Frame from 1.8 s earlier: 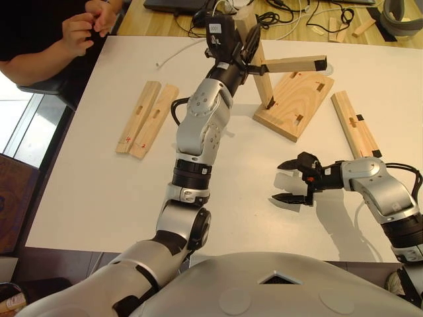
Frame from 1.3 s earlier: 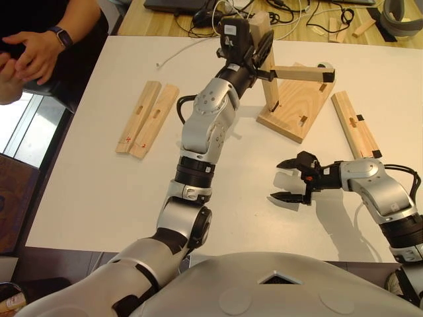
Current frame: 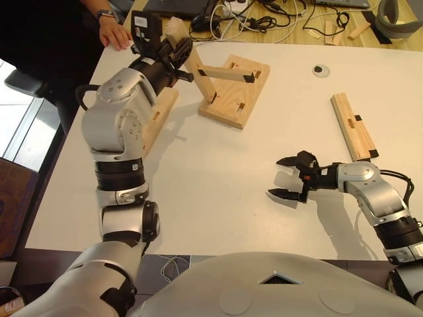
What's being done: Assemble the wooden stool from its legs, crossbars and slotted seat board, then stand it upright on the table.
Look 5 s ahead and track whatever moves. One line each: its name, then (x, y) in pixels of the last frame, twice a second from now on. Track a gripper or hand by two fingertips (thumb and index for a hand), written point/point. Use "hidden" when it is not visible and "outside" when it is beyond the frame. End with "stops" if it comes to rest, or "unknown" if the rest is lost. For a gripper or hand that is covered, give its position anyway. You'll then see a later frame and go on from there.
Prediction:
slotted wooden seat board: (235, 90) (241, 89) (247, 88) (249, 88) (251, 88) (256, 89) (263, 90) (263, 90) (267, 87) stops
wooden stool leg: (194, 63) (201, 59) (209, 55) (211, 54) (216, 55) (230, 60) (249, 67) (249, 67) (252, 63) stops
wooden crossbar with black ends: (227, 74) (234, 73) (242, 72) (243, 71) (249, 72) (265, 74) (285, 75) (285, 75) (289, 69) stops
left gripper: (173, 34)/(192, 38) (183, 24)/(204, 29) (194, 14)/(216, 19) outside outside (173, 34)/(213, 45) outside outside (286, 0)/(330, 5) outside outside
right gripper: (268, 191)/(276, 162) (264, 186)/(274, 159) (261, 181)/(272, 155) (260, 180)/(271, 154) (260, 179)/(271, 153) (260, 178)/(271, 153) (260, 178)/(272, 153) (259, 175)/(271, 150) (261, 178)/(273, 153) (259, 175)/(272, 150) (259, 173)/(273, 149)
hand on the left: outside outside (3, 15)/(9, 9) outside outside (100, 46)/(99, 54) outside (99, 48)/(99, 55) (104, 47)/(102, 54) stops
hand on the right: (106, 45)/(119, 49) (105, 43)/(117, 47) (105, 41)/(115, 45) outside outside (108, 55)/(116, 63) outside outside (110, 57)/(119, 64) (108, 54)/(117, 63) (128, 57)/(141, 65)

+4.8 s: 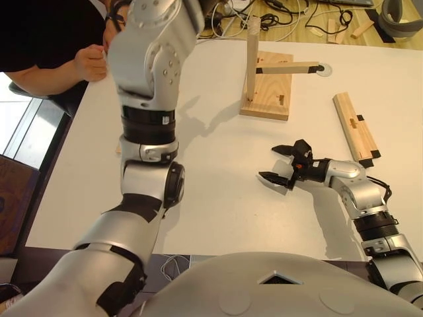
slotted wooden seat board: (267, 85) (265, 85) (263, 84) (254, 82) stops
wooden stool leg: (252, 60) (253, 61) (254, 63) hidden hidden hidden (54, 3) hidden hidden hidden hidden
wooden crossbar with black ends: (288, 68) (288, 66) (289, 64) (211, 41) (135, 13) (52, 12) (31, 27) (5, 23) hidden hidden hidden
left gripper: outside outside (214, 34)/(246, 55) (213, 32)/(247, 48) (212, 29)/(248, 42) (188, 15)/(229, 20) (181, 8)/(221, 10) (175, 2)/(216, 1) (178, 3)/(220, 3) (182, 4)/(223, 6) (185, 5)/(226, 8)
right gripper: (258, 173)/(272, 149) (261, 174)/(274, 150) (263, 174)/(276, 151) (264, 174)/(277, 150) (265, 173)/(278, 149) (272, 157)/(290, 136) (281, 136)/(305, 122) (297, 108)/(325, 101) stops
hand on the left: (103, 47)/(102, 54) (102, 46)/(101, 53) (101, 44)/(100, 53) (112, 25)/(114, 31) (123, 2)/(131, 5) (50, 3)/(61, 4) (32, 7)/(50, 8) (17, 3)/(37, 2) (19, 3)/(39, 2) (21, 2)/(42, 2) (22, 2)/(43, 2)
hand on the right: (107, 53)/(116, 63) (159, 62)/(178, 68) (211, 71)/(241, 73) (176, 40)/(193, 41) (137, 3)/(149, 7) outside (63, 3)/(71, 8) (50, 3)/(57, 9) (48, 4)/(53, 11) (47, 5)/(49, 14) (46, 6)/(48, 18)

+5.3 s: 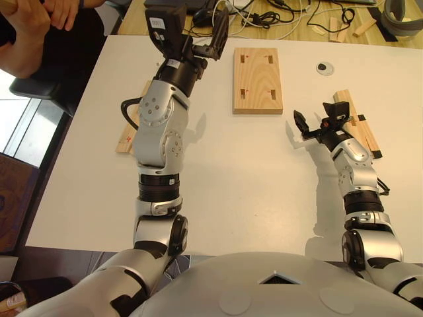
slotted wooden seat board: (257, 81) (257, 81) (257, 81) (254, 84) (252, 87) (249, 93) stops
wooden stool leg: (7, 5) (12, 23) (4, 8) (106, 34) (208, 60) (217, 68) stops
wooden crossbar with black ends: hidden (11, 5) hidden hidden (260, 62) (255, 69) stops
wooden stool leg: (352, 127) (352, 127) (352, 127) (352, 127) (352, 127) (357, 111) hidden hidden (7, 8) (26, 29) (29, 34)
left gripper: (185, 5)/(226, 8) (185, 5)/(226, 8) (185, 5)/(226, 8) (185, 5)/(226, 8) (185, 5)/(226, 8) (185, 5)/(226, 7) (183, 3)/(224, 3) (161, 0)/(210, 0) (128, 42)/(170, 45) (116, 79)/(153, 85) (114, 98)/(150, 105)
right gripper: (294, 110)/(323, 102) (294, 110)/(323, 103) (294, 110)/(323, 103) (294, 110)/(323, 104) (294, 111)/(323, 104) (292, 109)/(321, 101) (280, 100)/(311, 88) (279, 99)/(310, 86) (281, 103)/(312, 91) (277, 124)/(305, 111) (273, 136)/(298, 122)
hand on the left: (20, 1)/(41, 3) (21, 5)/(36, 7) (13, 1)/(28, 2) (110, 33)/(122, 48) (207, 64)/(216, 94) (175, 42)/(184, 56) outside outside (23, 1)/(34, 2) (42, 22)/(50, 29) (45, 26)/(51, 36)
hand on the right: (48, 7)/(53, 24) (45, 3)/(53, 8) (41, 4)/(48, 9) (133, 31)/(152, 31) (225, 57)/(257, 53) (319, 85)/(339, 82) outside outside outside (69, 29)/(74, 28) (60, 18)/(67, 19)

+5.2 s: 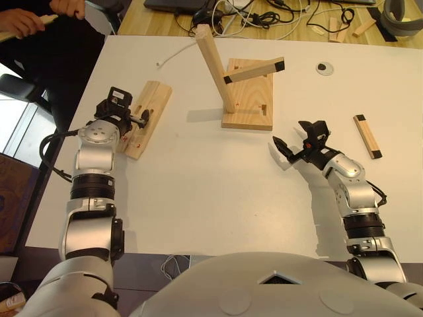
wooden leg marked 4: (137, 117) (138, 117) (139, 116) (143, 117) (143, 102) hidden hidden (133, 7) hidden hidden hidden
wooden leg marked 2: (149, 122) (153, 122) (158, 123) (163, 124) stops
wooden stool leg: (23, 28) (141, 16) (259, 3) (304, 90) (309, 100) stops
left gripper: (112, 102)/(147, 110) (115, 100)/(149, 113) (117, 98)/(150, 117) (128, 116)/(153, 126) (130, 112)/(150, 116) outside outside (185, 0)/(214, 0) outside outside (184, 65)/(211, 97)
right gripper: (273, 136)/(298, 122) (273, 136)/(299, 121) (274, 135)/(299, 121) (272, 132)/(298, 117) (283, 112)/(311, 101) outside outside outside outside outside outside
hand on the left: (38, 19)/(44, 29) (80, 19)/(85, 29) (122, 19)/(126, 30) (62, 23)/(69, 25) outside outside outside outside outside outside outside
hand on the right: (54, 11)/(62, 13) outside outside (118, 28)/(125, 34) outside outside outside outside outside outside outside

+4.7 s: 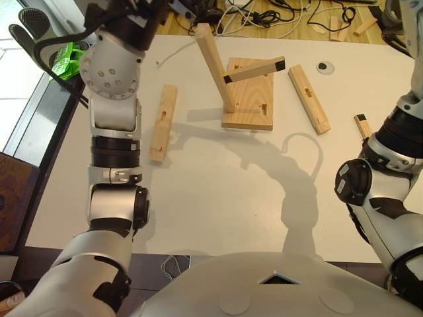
slotted wooden seat board: (249, 94) (249, 94) (249, 94) (248, 94) (248, 94) (245, 94) (246, 92) (247, 91) (248, 91) (249, 93) (262, 102)
wooden stool leg: (216, 69) (216, 69) (216, 69) (215, 69) (214, 69) (208, 67) (211, 65) (213, 65) (214, 65) (216, 66) (235, 78)
wooden crossbar with black ends: (254, 71) (254, 71) (254, 71) (254, 71) (253, 71) (246, 71) (249, 69) (252, 67) (252, 67) (255, 70) (275, 82)
wooden leg marked 4: hidden hidden (345, 44) (337, 65) (328, 86) (321, 64) (311, 79) (314, 73) (315, 77) (312, 82) (321, 82)
left gripper: outside (184, 65)/(211, 97) (221, 113)/(236, 142) (220, 117)/(235, 146) (218, 122)/(235, 149) (220, 122)/(236, 149) (221, 122)/(237, 149) (221, 122)/(238, 149) (222, 121)/(239, 148) (223, 120)/(239, 147) (226, 120)/(243, 147)
right gripper: outside outside (369, 8)/(386, 4) (356, 34)/(373, 30) (342, 60)/(360, 56) (338, 35)/(355, 31) (325, 52)/(342, 49) (331, 47)/(347, 44) (332, 51)/(348, 48) (325, 57)/(341, 53) (328, 55)/(343, 47)

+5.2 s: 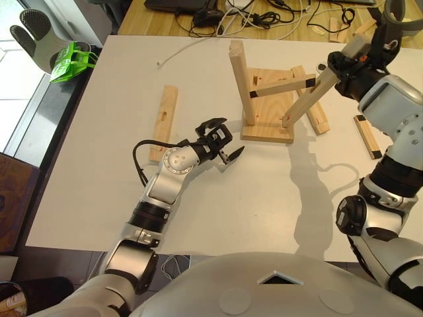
slotted wooden seat board: (268, 105) (273, 109) (272, 109) (262, 118) stops
wooden stool leg: (243, 83) (256, 93) (258, 93) (263, 111) (260, 110) (262, 111) (264, 112) stops
wooden crossbar with black ends: (283, 87) (296, 92) (297, 92) (298, 98) (295, 96) (296, 96) stops
wooden leg marked 4: (325, 81) (323, 83) (326, 84) (316, 81) (313, 79) (313, 79) (313, 79) (313, 79) (316, 79) (321, 80) (321, 80)
left gripper: (227, 120)/(244, 147) (227, 116)/(245, 143) (225, 101)/(247, 129) (230, 93)/(252, 123) (230, 92)/(252, 122) (231, 94)/(253, 123) (233, 95)/(254, 124) (234, 96)/(256, 124) (233, 91)/(255, 120) (229, 85)/(254, 114) (229, 86)/(253, 114)
right gripper: (330, 55)/(344, 45) (323, 57)/(337, 45) (326, 60)/(340, 48) (309, 61)/(324, 48) (305, 57)/(321, 45) (314, 44)/(329, 34) (322, 31)/(338, 23) (330, 18)/(347, 12) (333, 26)/(343, 22) (339, 32)/(349, 28) (332, 37)/(352, 30)

